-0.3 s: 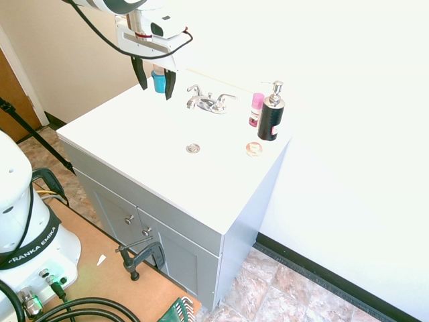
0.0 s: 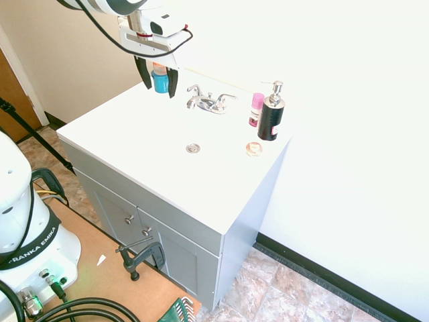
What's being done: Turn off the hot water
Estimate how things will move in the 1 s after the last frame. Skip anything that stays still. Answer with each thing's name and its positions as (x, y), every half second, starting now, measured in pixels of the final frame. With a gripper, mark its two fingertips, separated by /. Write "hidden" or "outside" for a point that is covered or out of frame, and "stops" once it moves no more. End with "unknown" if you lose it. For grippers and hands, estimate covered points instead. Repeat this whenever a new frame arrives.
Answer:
robot gripper: (149, 89)/(170, 98) (177, 89)/(195, 94) (193, 91)/(210, 95)

